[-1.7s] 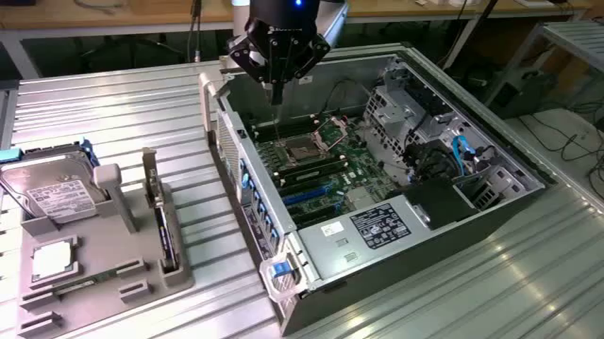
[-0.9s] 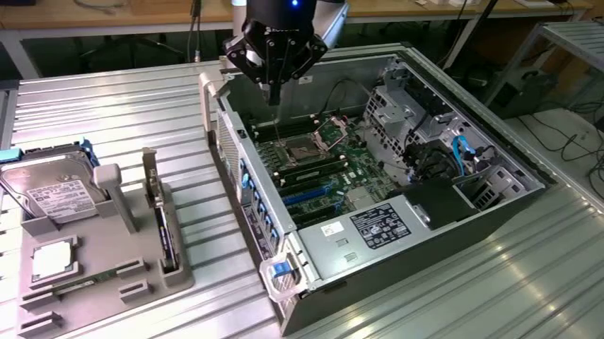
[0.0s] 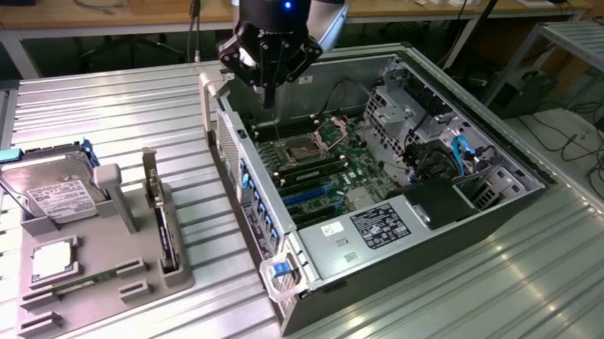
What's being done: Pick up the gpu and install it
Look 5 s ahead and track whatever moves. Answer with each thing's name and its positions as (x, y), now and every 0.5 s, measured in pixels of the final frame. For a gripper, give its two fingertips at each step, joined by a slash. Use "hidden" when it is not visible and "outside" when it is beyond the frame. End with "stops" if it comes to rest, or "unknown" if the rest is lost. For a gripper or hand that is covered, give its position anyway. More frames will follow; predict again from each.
gripper: (268, 104)/(267, 104) (260, 107)/(260, 107) (258, 107)/(258, 107) (257, 108)/(257, 108) (249, 110)/(248, 110) (243, 112)/(243, 112) (240, 113)/(240, 113) (238, 113)/(238, 113) (237, 113)/(236, 113) stops

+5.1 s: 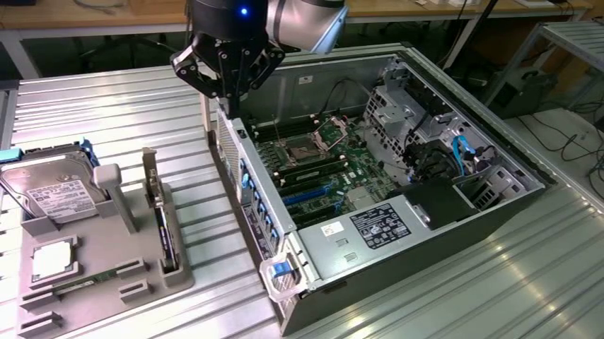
gripper: (233, 114)/(232, 114) (231, 115)/(230, 115) (229, 115)/(229, 115) (228, 116)/(227, 116) (226, 116)/(225, 116) (223, 117)/(223, 117) (222, 118)/(221, 118) (219, 119)/(219, 119) (217, 120)/(217, 120) (215, 120)/(215, 121) (213, 122)/(212, 122)

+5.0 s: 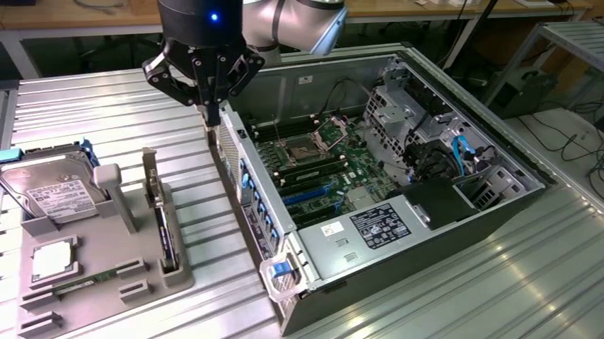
gripper: (213, 122)/(212, 122) (211, 124)/(210, 124) (209, 127)/(208, 127) (205, 129)/(205, 129) (203, 131)/(202, 131) (200, 132)/(200, 132) (198, 134)/(197, 134) (195, 136)/(195, 136) (192, 138)/(191, 138) (186, 141)/(186, 141) (182, 143)/(181, 143)

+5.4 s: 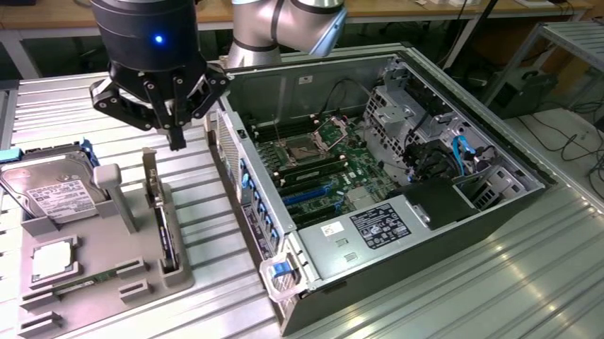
gripper: (177, 144)/(177, 145) (172, 146)/(171, 146) (167, 148)/(167, 148) (162, 150)/(162, 150) (157, 152)/(156, 152) (151, 154)/(151, 154) (146, 157)/(146, 157) stops

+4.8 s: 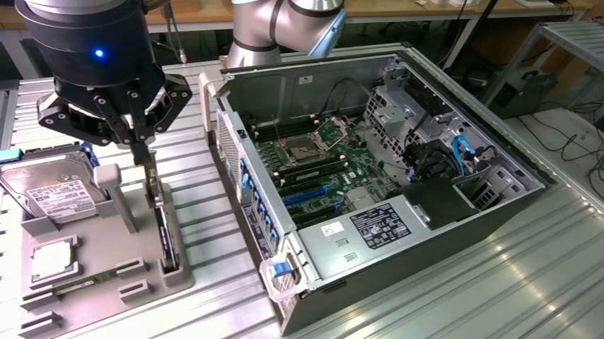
gripper: (143, 158)/(143, 158) (147, 157)/(139, 160) (161, 153)/(124, 163) (166, 151)/(118, 163) (166, 154)/(119, 165) (167, 155)/(120, 166) (167, 157)/(121, 169) (168, 159)/(121, 170) stops

